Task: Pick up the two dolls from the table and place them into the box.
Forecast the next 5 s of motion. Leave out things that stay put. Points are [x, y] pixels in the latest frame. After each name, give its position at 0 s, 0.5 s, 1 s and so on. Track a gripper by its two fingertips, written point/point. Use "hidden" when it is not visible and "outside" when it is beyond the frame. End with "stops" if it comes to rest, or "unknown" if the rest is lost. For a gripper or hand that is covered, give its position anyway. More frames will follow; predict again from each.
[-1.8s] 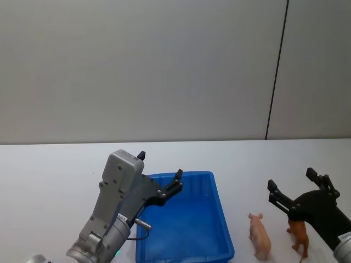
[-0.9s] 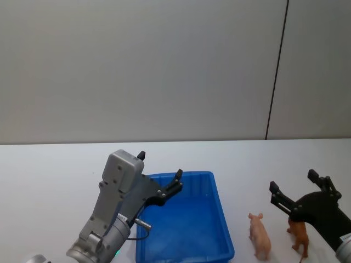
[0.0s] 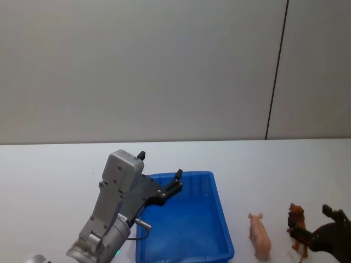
brown toy lion: [298, 230] [297, 224] [297, 219] [296, 214] [256, 212] [217, 210] [181, 218] [161, 232] stops
robot's right gripper: [290, 222]/[323, 210] [288, 238]/[316, 229] [288, 243]/[304, 238] [292, 230]/[301, 227] [272, 203]/[280, 199] [228, 195]/[235, 190] [188, 203]/[203, 191] [191, 204]/[215, 185] [223, 212]/[249, 194] [242, 228]/[269, 212] [249, 241]/[276, 227]

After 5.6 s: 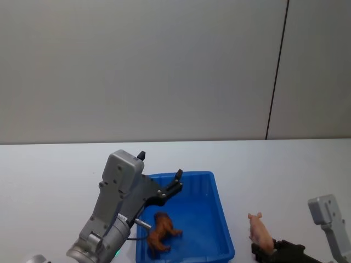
pink toy pig: [261, 235] [261, 218] [247, 195] [207, 214] [188, 237] stops
robot's left gripper: [142, 153]/[178, 170] [142, 153]/[178, 170] [142, 153]/[178, 170] [142, 153]/[178, 170] [142, 153]/[178, 170] [142, 153]/[178, 170] [133, 156]/[169, 173] [103, 180]/[139, 196] [91, 203]/[125, 216] [85, 224]/[119, 234] [87, 239]/[114, 247]
robot's right gripper: [253, 248]/[267, 242] [257, 237]/[267, 233] [246, 209]/[256, 203] [209, 199]/[220, 190] [189, 203]/[211, 185] [219, 200]/[245, 181] [239, 204]/[265, 185] [245, 205]/[271, 186] stops

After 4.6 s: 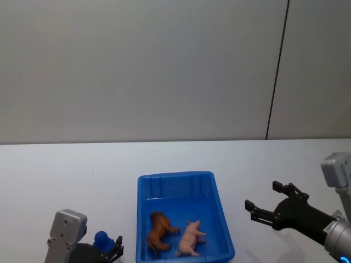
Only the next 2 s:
blue toy figure: [103, 246] [103, 246] [102, 233] [116, 202] [135, 183]
robot's left gripper: [84, 227]/[118, 238] [89, 241]/[113, 248] [92, 236]/[108, 242] [105, 198]/[119, 204] [143, 173]/[164, 184]

